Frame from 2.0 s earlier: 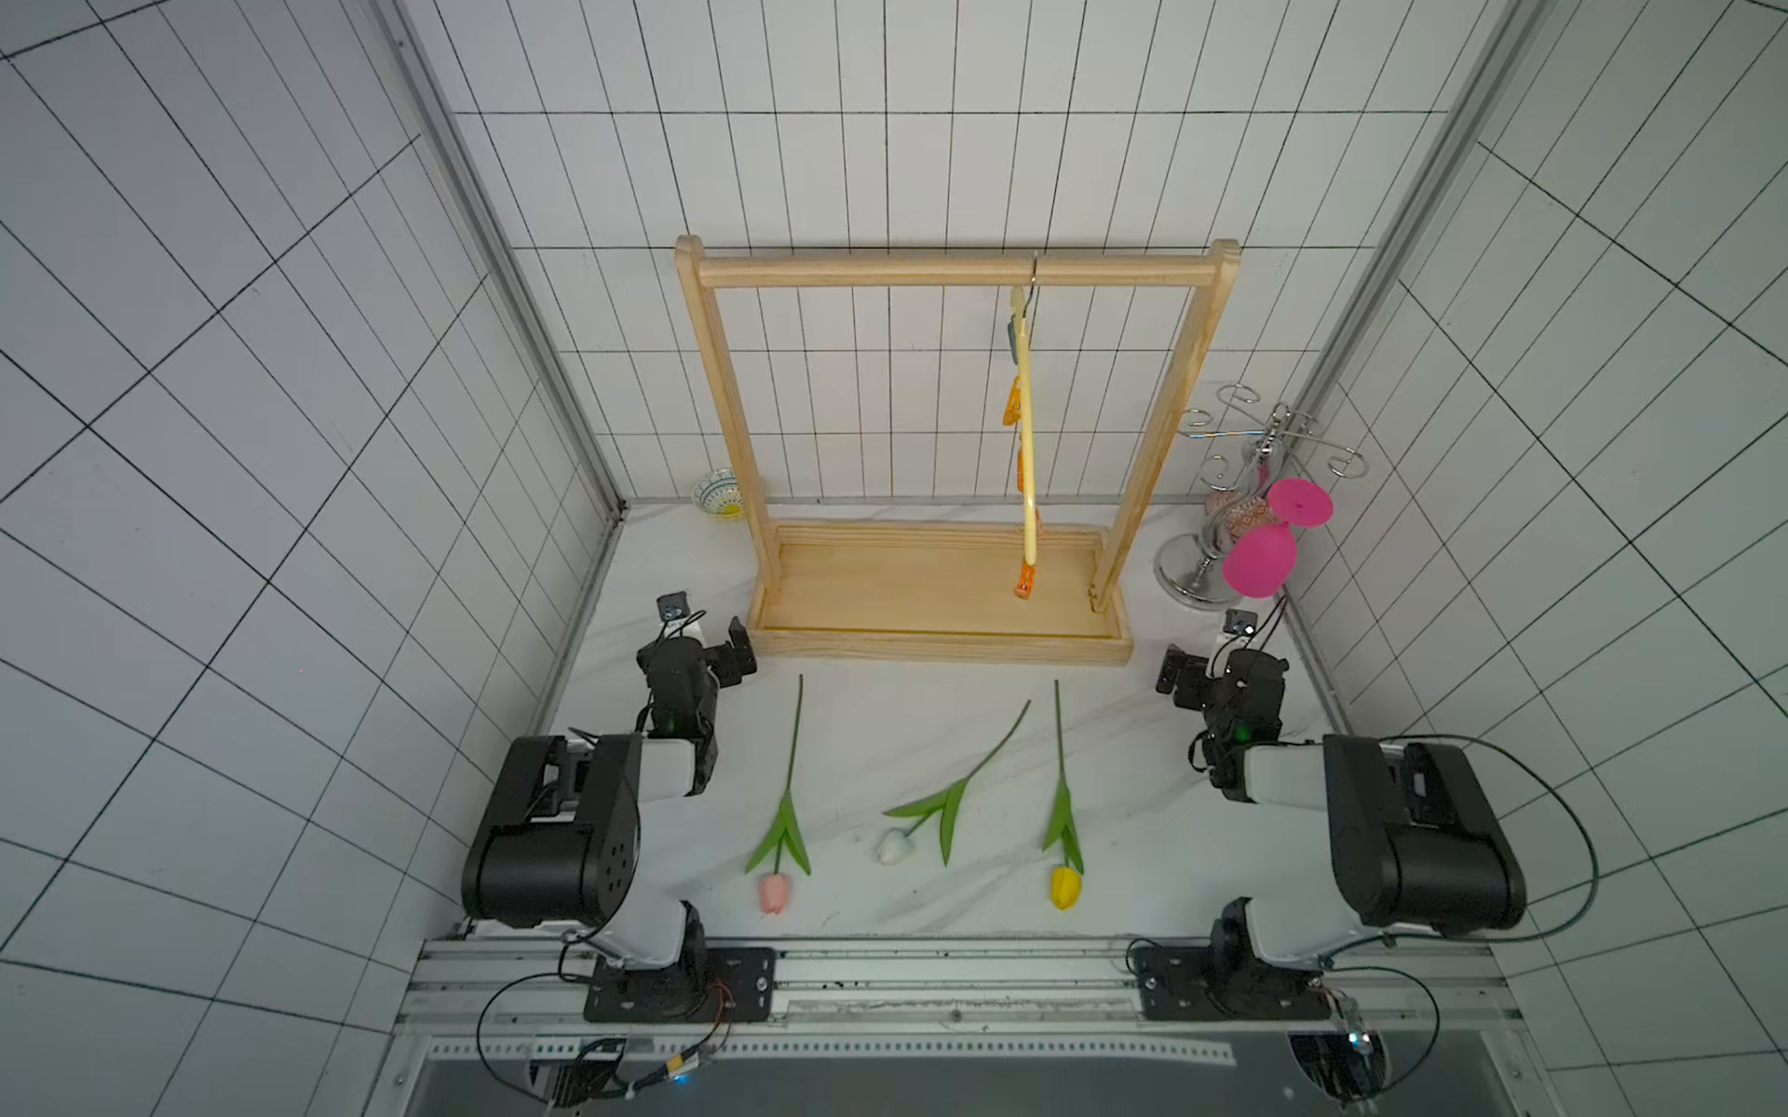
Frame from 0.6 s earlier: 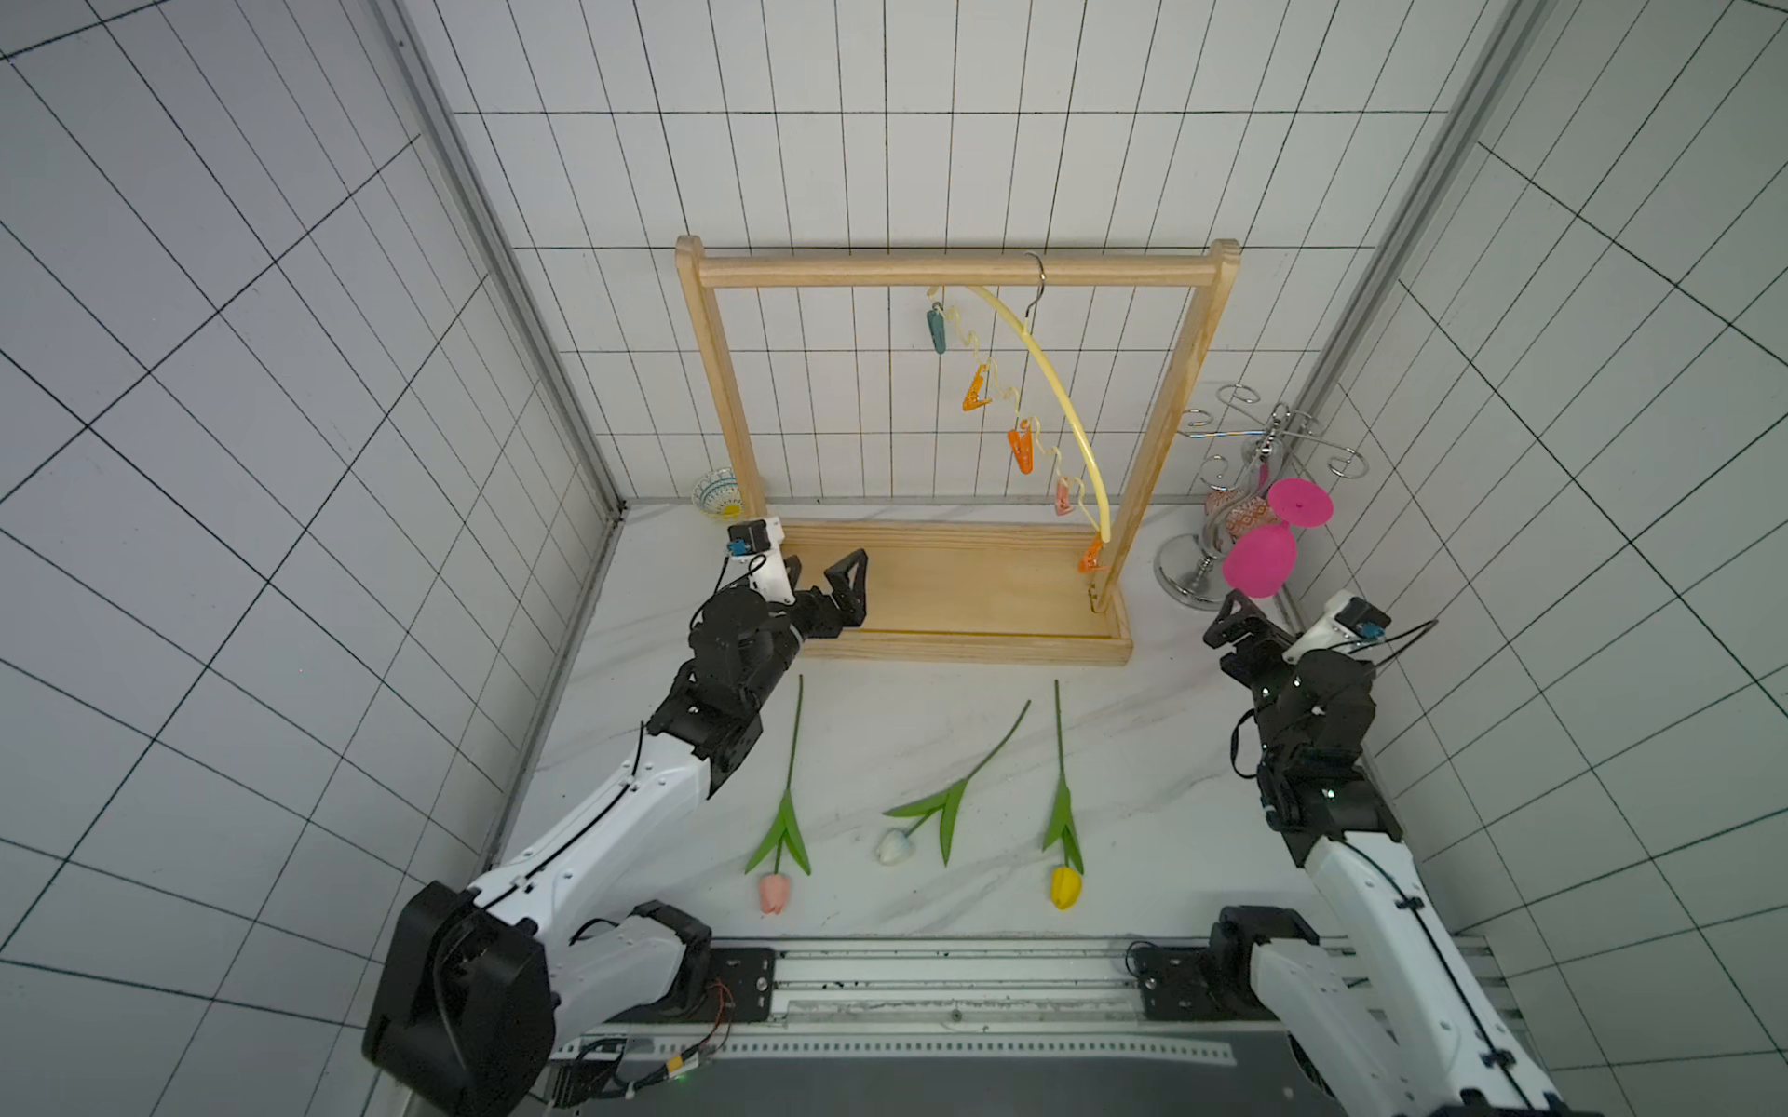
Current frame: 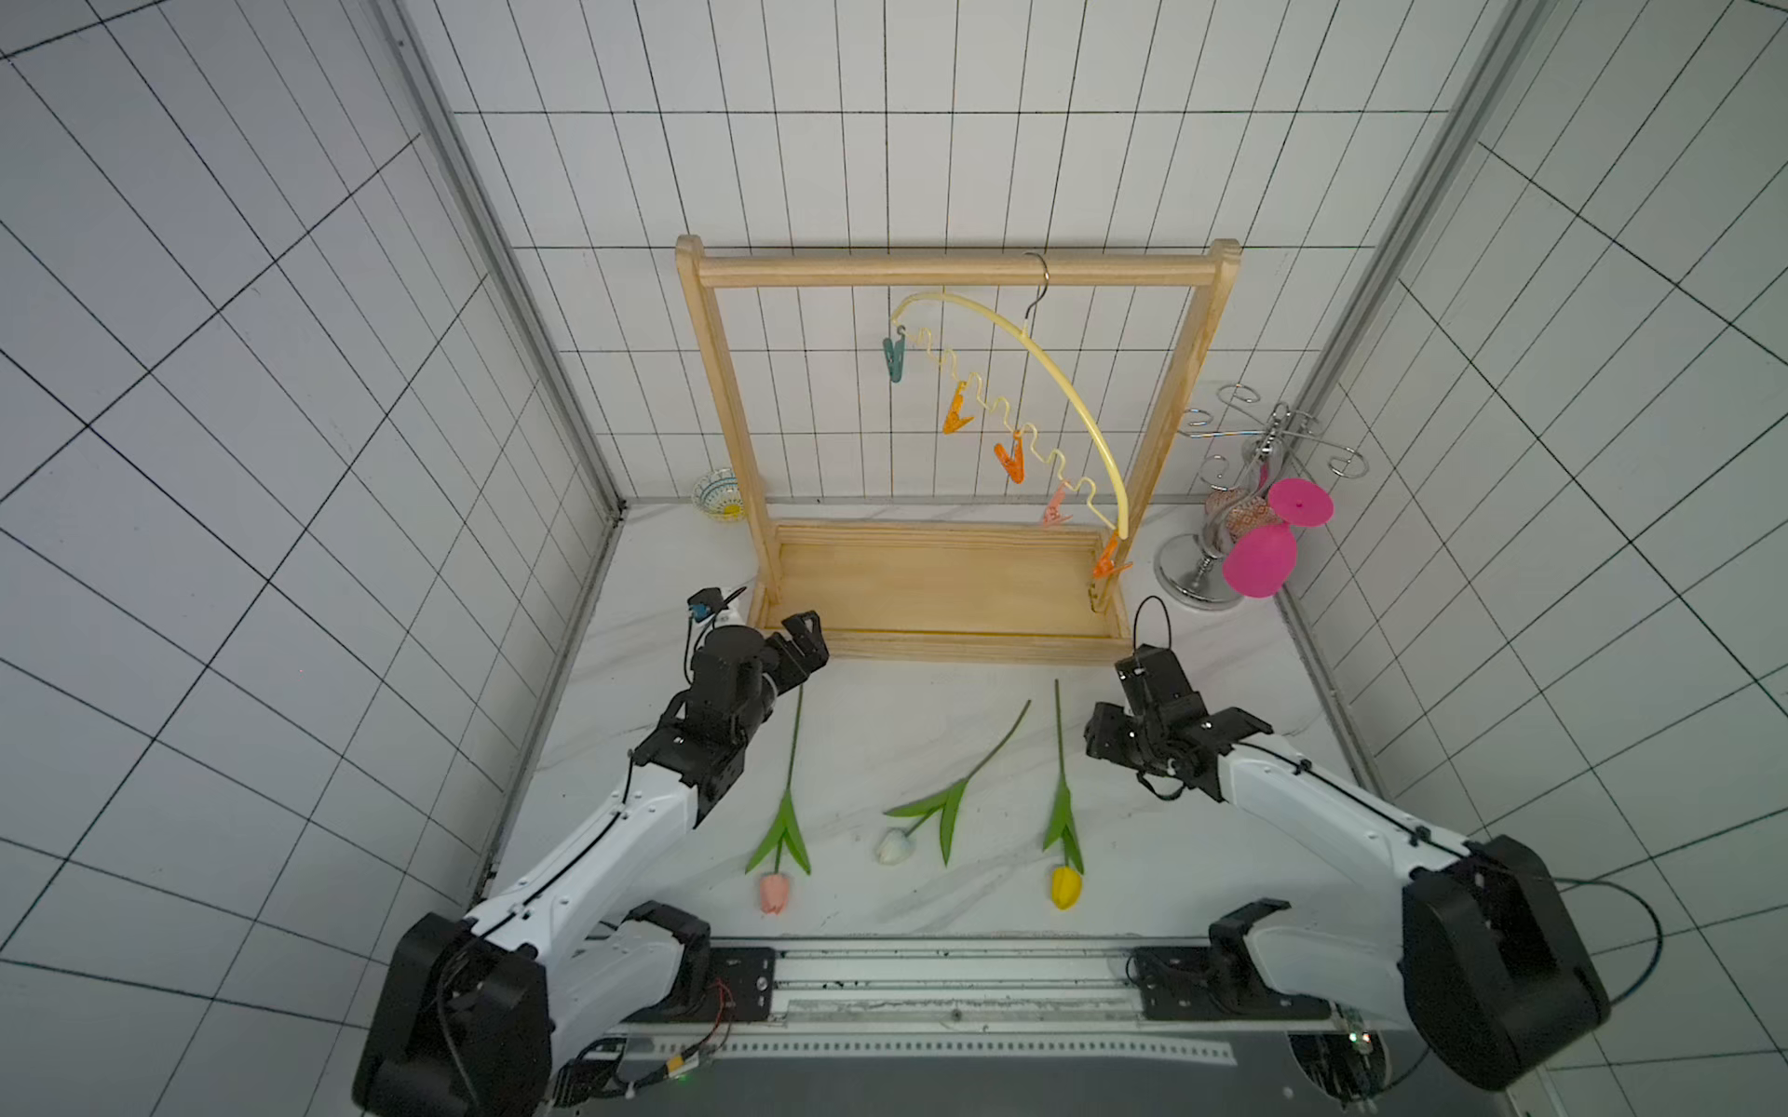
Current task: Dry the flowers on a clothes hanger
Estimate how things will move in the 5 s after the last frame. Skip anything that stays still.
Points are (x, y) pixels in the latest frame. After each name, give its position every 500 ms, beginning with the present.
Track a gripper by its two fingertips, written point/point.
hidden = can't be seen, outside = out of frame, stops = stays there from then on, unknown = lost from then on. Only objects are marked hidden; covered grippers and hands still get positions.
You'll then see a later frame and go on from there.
yellow tulip: (1062, 813) (1062, 813) (1055, 809) (1053, 808) (1060, 809) (1078, 762) (1106, 726) (1112, 701) (1102, 691) stops
robot's left gripper: (759, 650)/(812, 617) (762, 693)/(789, 648) (777, 671)/(815, 638) (776, 675)/(817, 643) (777, 671)/(819, 639) (853, 641)/(904, 643) (955, 546)/(999, 569) (1048, 562)/(1087, 601) (1050, 552)/(1086, 587) stops
robot's right gripper: (1088, 733)/(1124, 743) (1061, 753)/(1084, 754) (1046, 751)/(1066, 751) (1033, 739)/(1053, 739) (1042, 754)/(1043, 754) (1073, 696)/(1074, 696) (1101, 658)/(1102, 658) (1102, 636)/(1103, 636) (1080, 623)/(1081, 622) stops

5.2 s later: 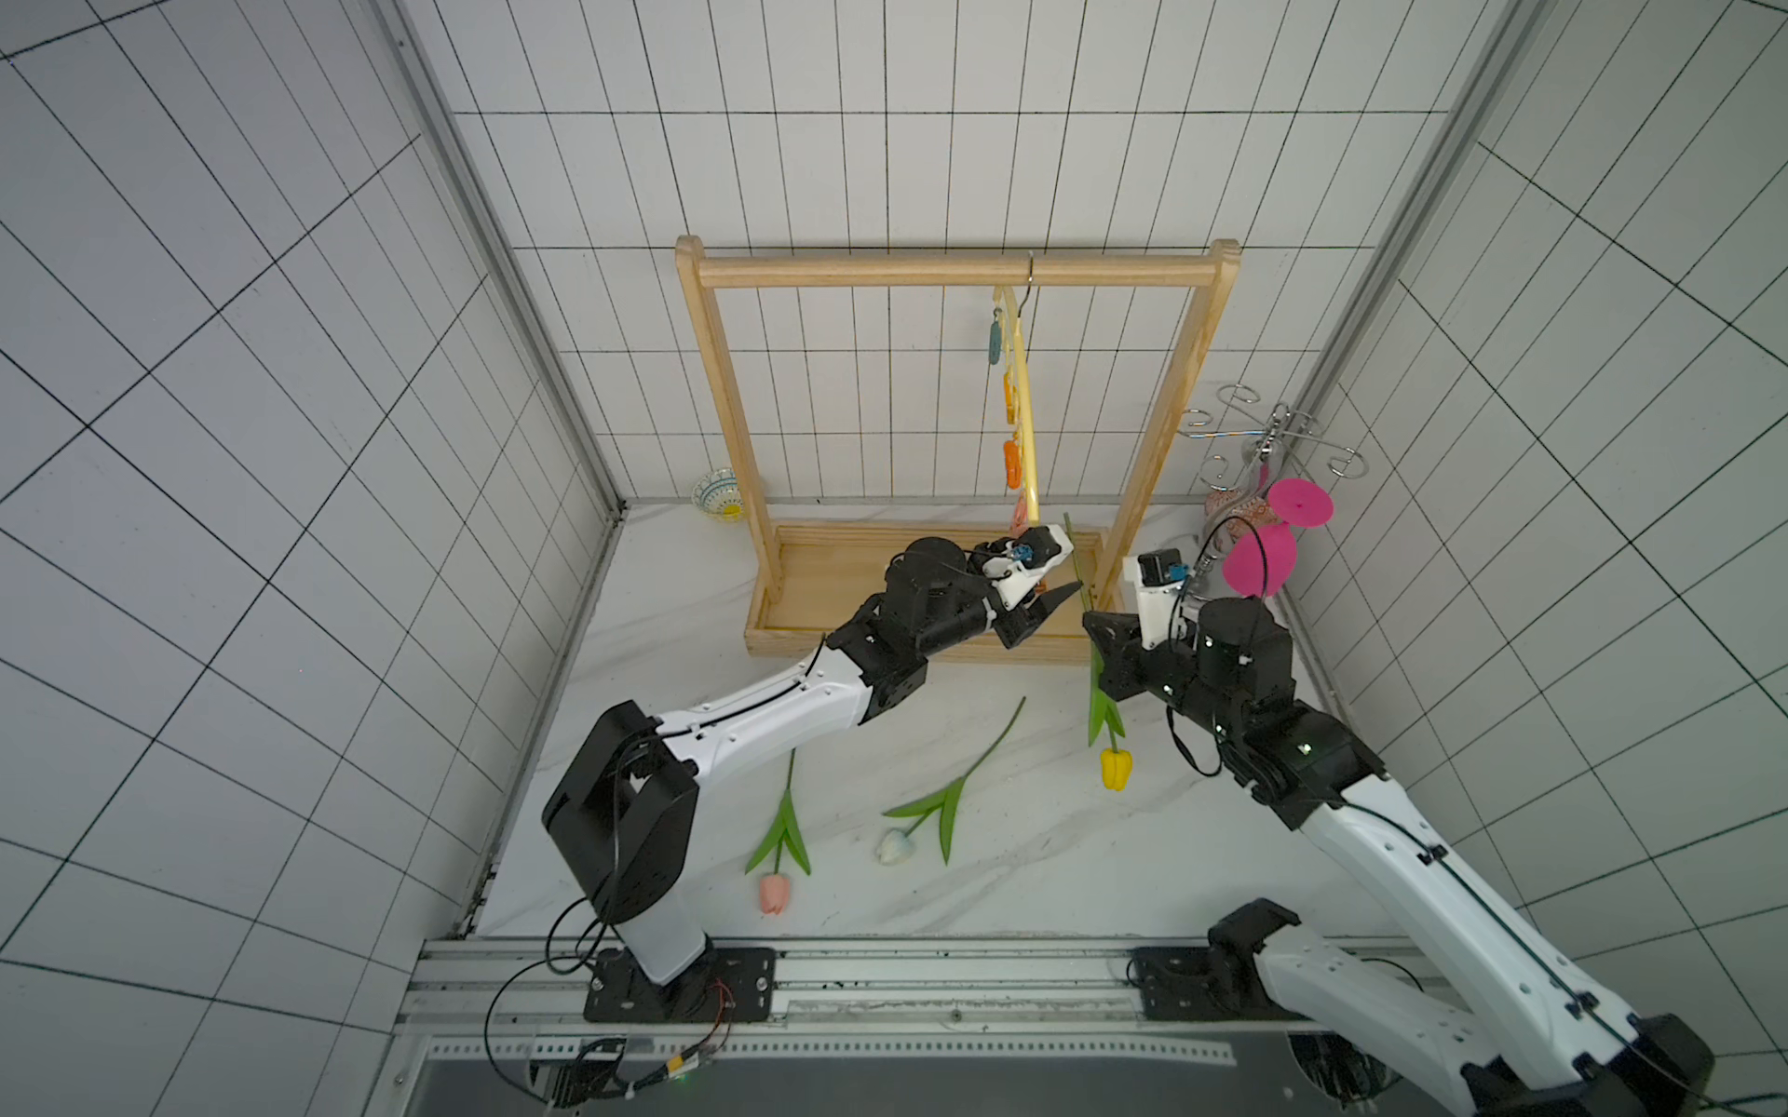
robot's left gripper: (1056, 549)/(1080, 584) (1041, 550)/(1066, 587) (1024, 544)/(1050, 580) (1027, 547)/(1053, 586) (1007, 548)/(1039, 595) (1016, 558)/(1040, 596) (1022, 554)/(1042, 586) stops
robot's right gripper: (1084, 619)/(1086, 619) (1077, 622)/(1079, 622) (1069, 622)/(1070, 622) (1063, 622)/(1064, 622) (1057, 626)/(1058, 626) (1049, 623)/(1050, 623) stops

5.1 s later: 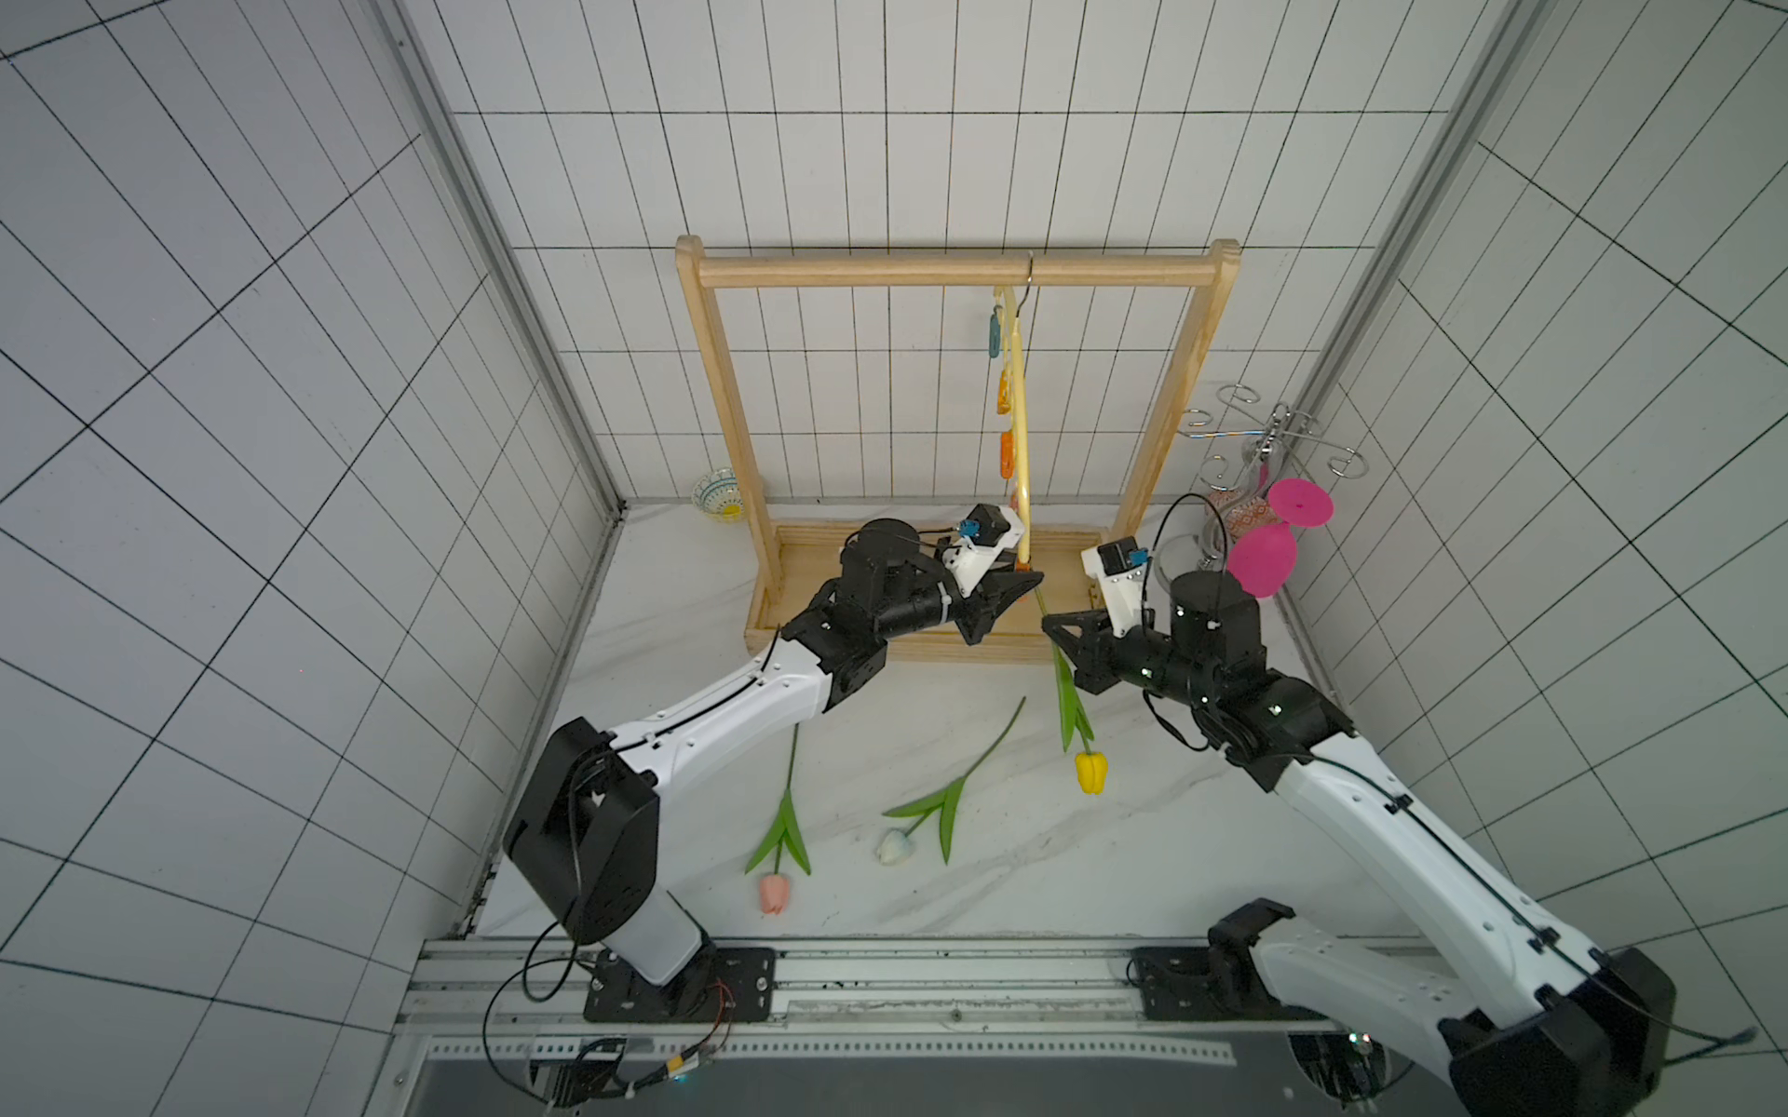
yellow tulip: (1070, 687) (1052, 675) (1042, 675) (1039, 682) (1039, 684) (1041, 674) (1042, 667) (1038, 662) (1026, 645) (1006, 621) (998, 609)
yellow curved hanger with clips: (1014, 422) (1008, 418) (974, 423) (961, 426) (967, 424) (968, 424) (968, 424) (964, 420) (958, 415) stops
robot's left gripper: (1031, 563)/(1041, 578) (1055, 550)/(1064, 558) (1063, 542)/(1071, 547) (1063, 539)/(1071, 544) (1057, 536)/(1076, 548) (1063, 536)/(1071, 541) (1063, 536)/(1071, 542) (1055, 533)/(1079, 549) (1042, 541)/(1073, 563) (1038, 538)/(1071, 562) (1011, 547)/(1069, 591)
robot's right gripper: (1044, 623)/(1045, 623) (1058, 618)/(1059, 618) (1054, 614)/(1055, 614) (1048, 623)/(1048, 622) (1046, 621)/(1047, 621) (1047, 616)/(1048, 616) (1050, 607)/(1050, 607) (1048, 609)/(1049, 609) (1045, 604)/(1055, 601) (1050, 604)/(1060, 601) (1061, 606)/(1076, 603)

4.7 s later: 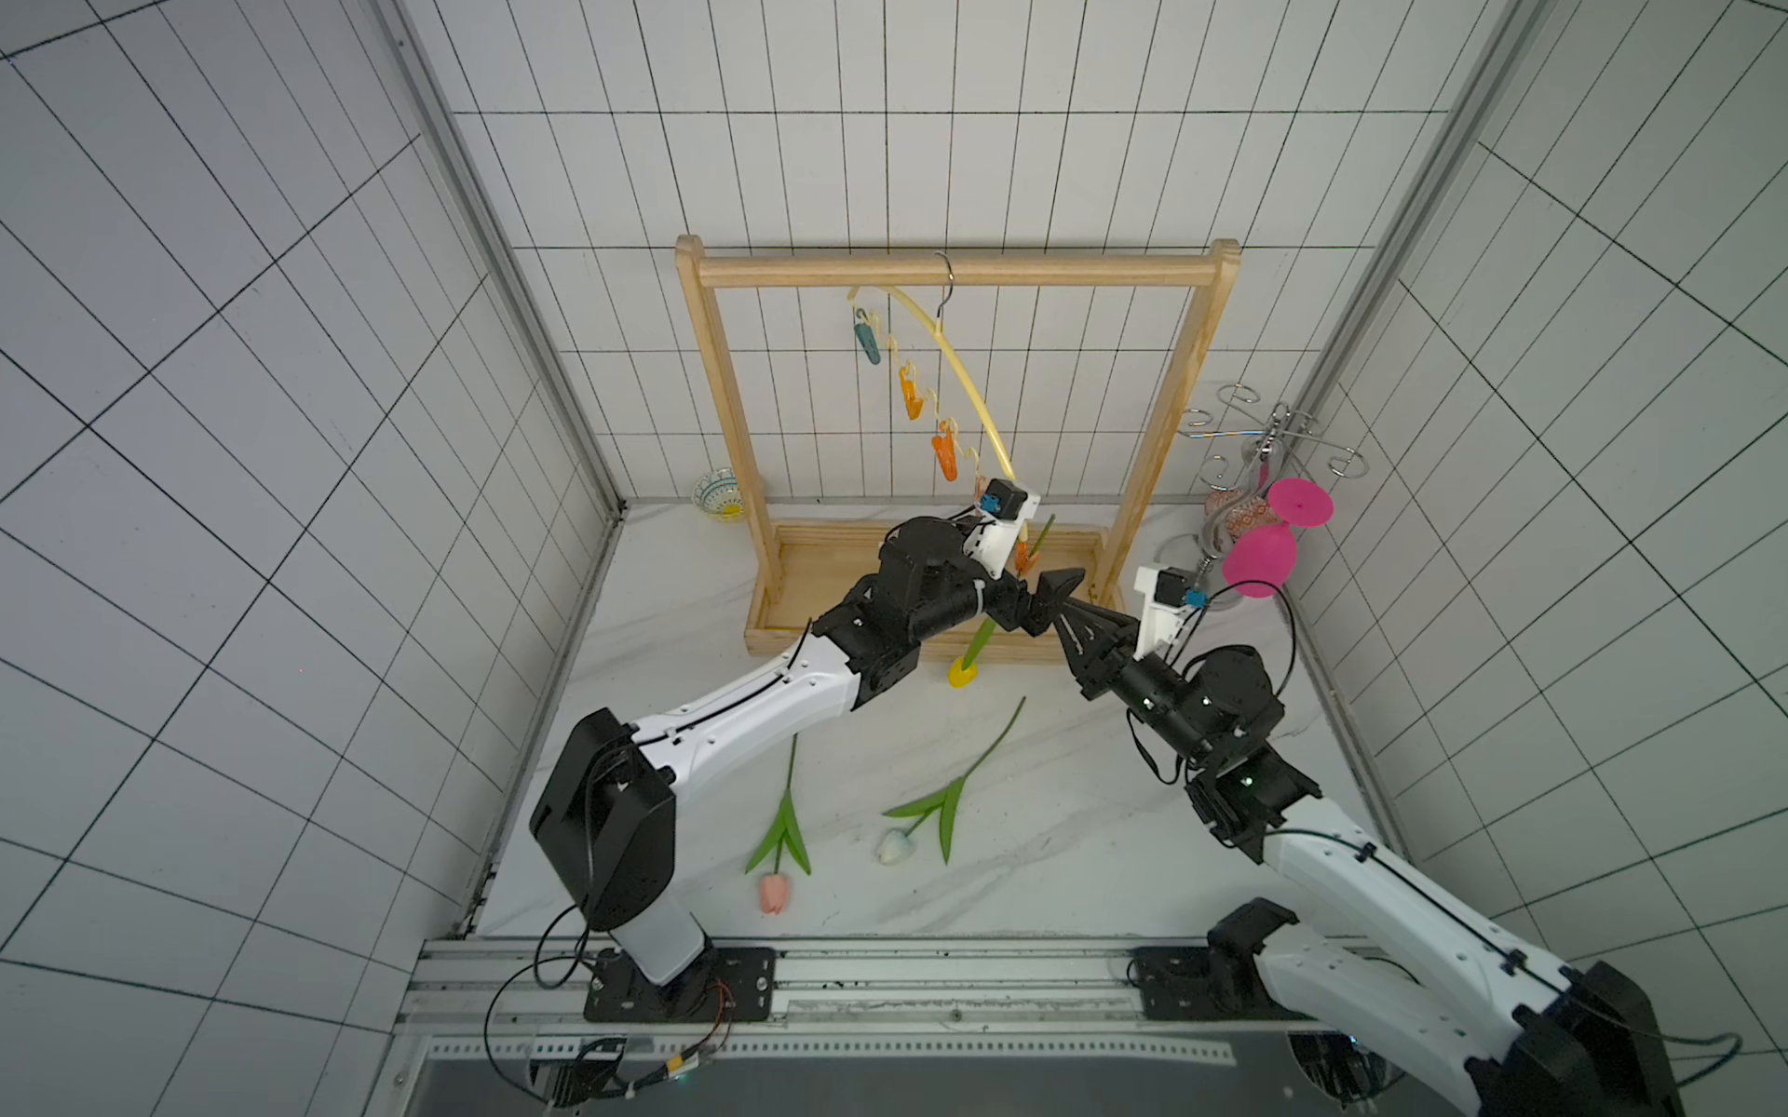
white tulip: (947, 796) (947, 796) (947, 796) (947, 796) (945, 794) (950, 799) (950, 799) (950, 799) (950, 799) (960, 803) (997, 810)
robot's left gripper: (1023, 531)/(1081, 573) (1000, 560)/(1058, 604) (887, 656)/(951, 669) (892, 777)/(949, 786) (938, 800)/(989, 808) (909, 737)/(961, 734) (771, 698)/(821, 663) (776, 696)/(827, 662) (777, 696)/(827, 663) (781, 697)/(831, 664) (788, 687)/(836, 658)
robot's right gripper: (1050, 605)/(1060, 602) (1075, 608)/(1090, 606) (1089, 652)/(1107, 656) (1044, 738)/(1061, 750) (980, 699)/(992, 713) (1008, 697)/(1025, 709) (976, 740)/(996, 752) (964, 740)/(982, 750) (961, 747)/(974, 755) (969, 737)/(970, 738) (995, 750)/(996, 750)

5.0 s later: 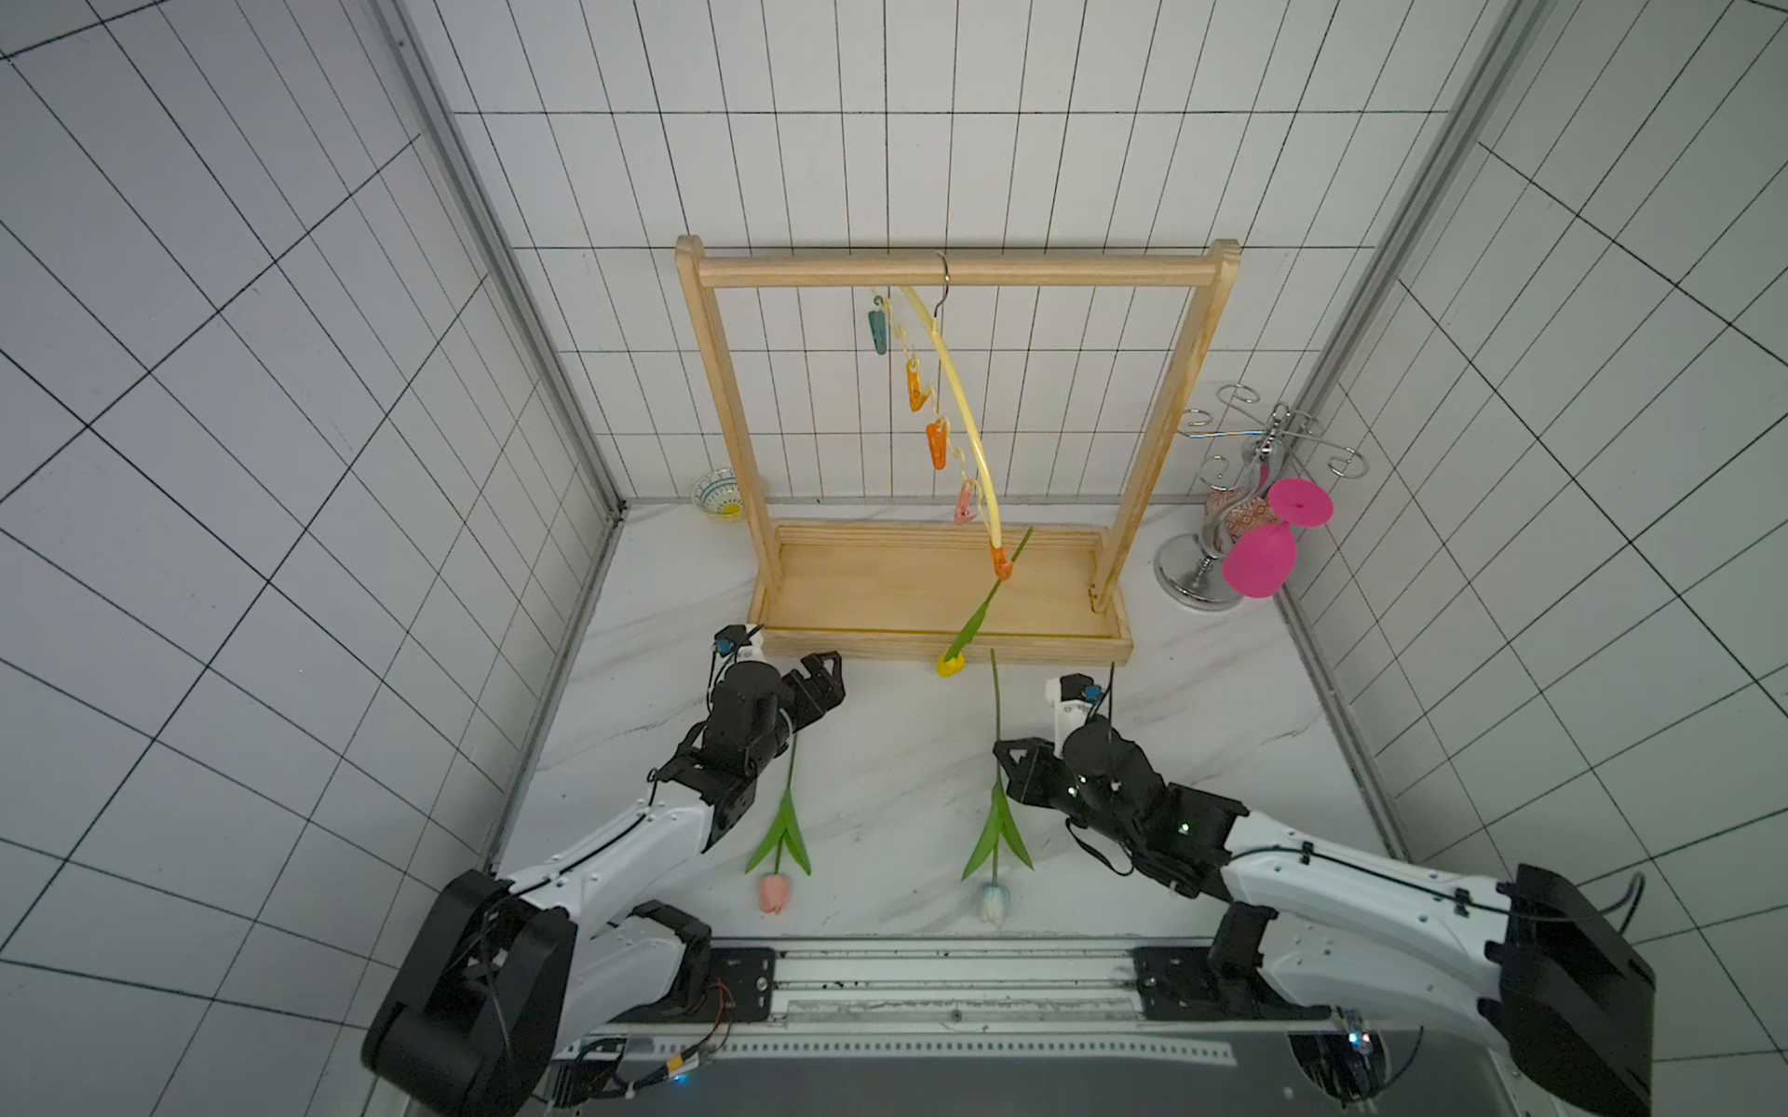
yellow tulip: (978, 614) (985, 613) (1001, 610) (1015, 603) (1021, 603) (995, 603) (1001, 603) (1002, 603) (1000, 603) (1009, 603) (1020, 606)
white tulip: (997, 810) (986, 759) (993, 699) (1006, 650) (1008, 639) (1003, 637) (1002, 635) (1001, 633) (1000, 631) (1003, 626) (989, 614)
robot's left gripper: (788, 687)/(836, 658) (801, 642)/(847, 624) (874, 525)/(915, 541) (937, 481)/(980, 516) (951, 482)/(987, 514) (973, 488)/(1005, 519) (979, 488)/(1001, 510) (976, 485)/(1003, 510) (981, 486)/(1008, 512) (989, 491)/(1003, 504) (1006, 495)/(1021, 506)
robot's right gripper: (995, 750)/(996, 750) (952, 670)/(953, 670) (988, 628)/(989, 629) (1016, 589)/(1018, 590) (1018, 579)/(1019, 579) (1008, 576)/(1010, 576) (1007, 577)/(1008, 577) (1006, 572)/(1008, 572) (1007, 572)/(1008, 572) (1009, 566)/(1010, 566) (997, 559)/(999, 559)

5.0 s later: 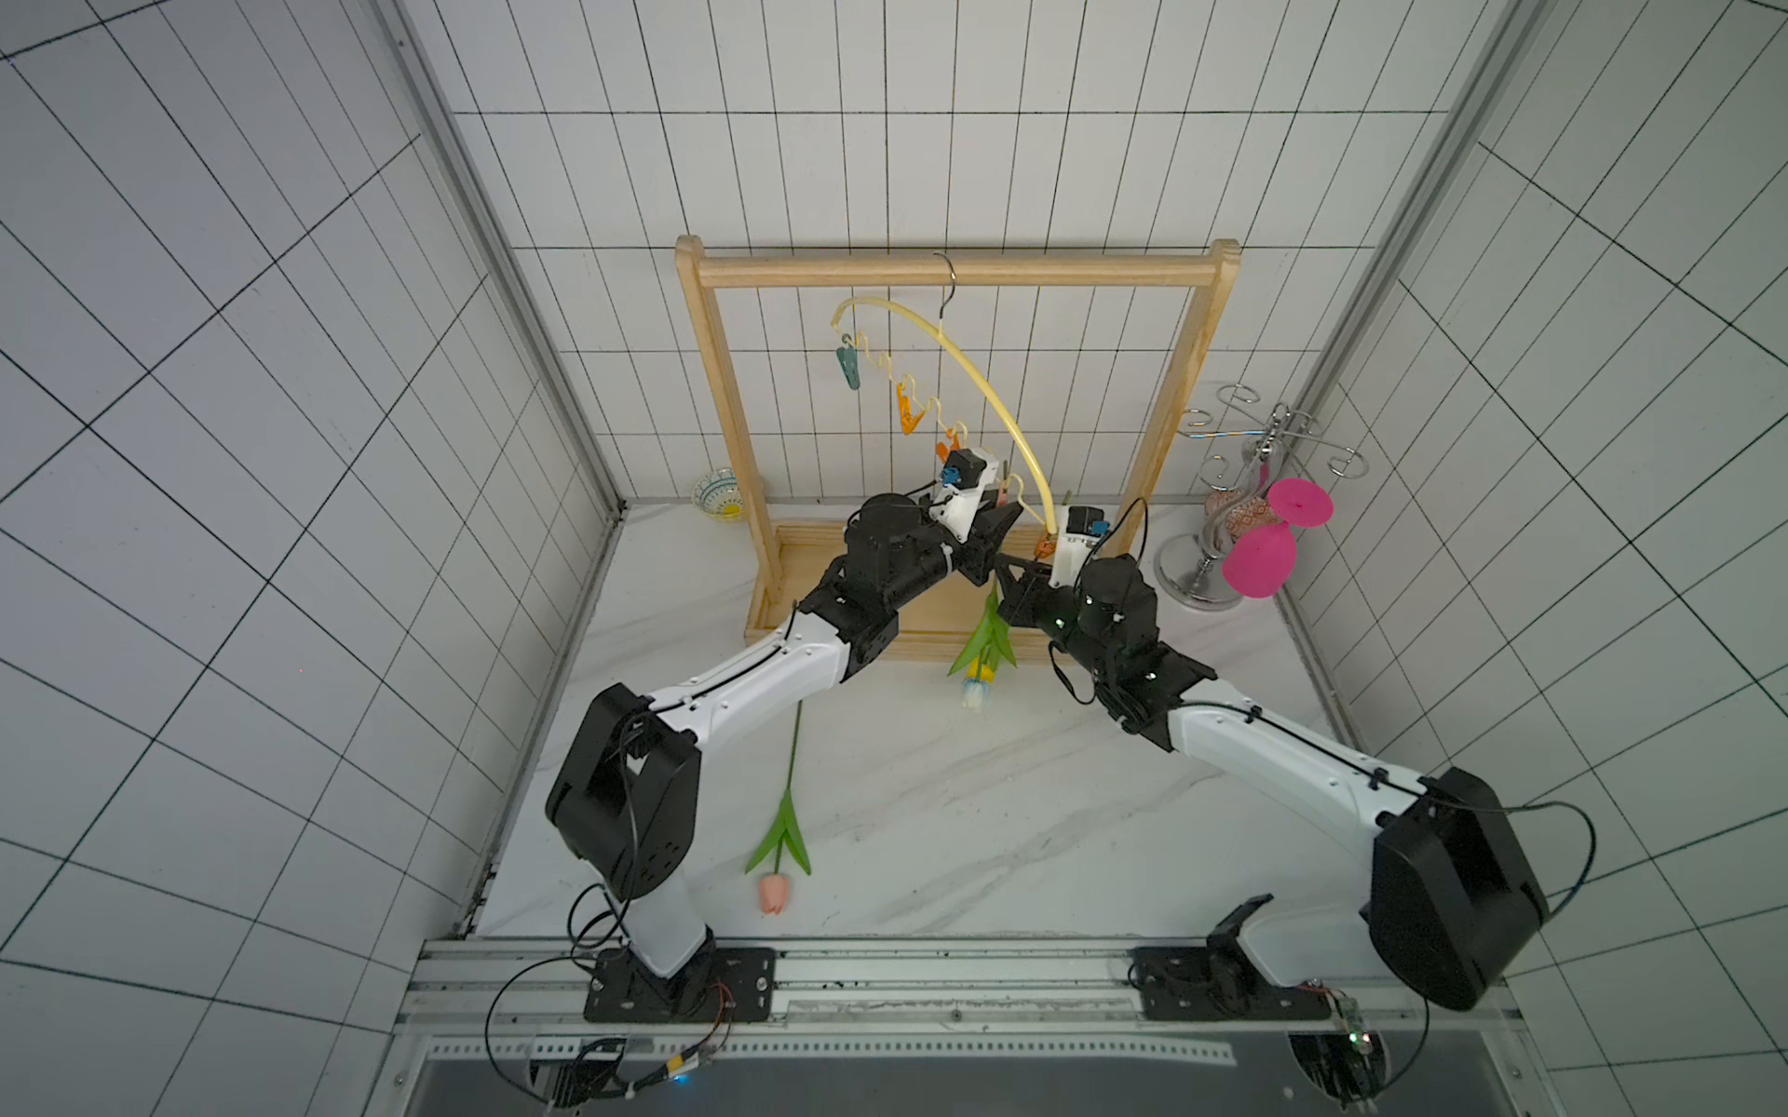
yellow tulip: (1020, 606) (1018, 603) (1029, 604) (1023, 605) (1014, 603) (1015, 600) (1014, 583) (987, 612) (962, 599) (966, 608) (936, 609)
white tulip: (989, 614) (988, 616) (985, 614) (983, 614) (981, 614) (978, 609) (960, 574) (952, 565) (929, 552) (938, 563) (919, 556)
yellow curved hanger with clips: (953, 413) (955, 413) (950, 414) (946, 416) (941, 416) (939, 413) (939, 410) (923, 407) stops
robot's left gripper: (1006, 495)/(1021, 506) (1005, 494)/(1020, 504) (1006, 489)/(1020, 497) (1004, 491)/(1018, 499) (1001, 495)/(1015, 503) (995, 497)/(1022, 513) (991, 498)/(1019, 514) (930, 514)/(995, 540) (798, 568)/(870, 563) (765, 772)/(822, 738) (815, 795)/(859, 754)
robot's right gripper: (997, 559)/(999, 559) (1002, 561)/(1003, 561) (999, 559)/(999, 559) (996, 558)/(997, 558) (993, 560)/(994, 560) (991, 559)/(996, 560) (994, 560)/(1002, 562) (998, 561)/(1007, 562) (1013, 570)/(1021, 571) (952, 659)/(963, 657) (920, 690)/(931, 687)

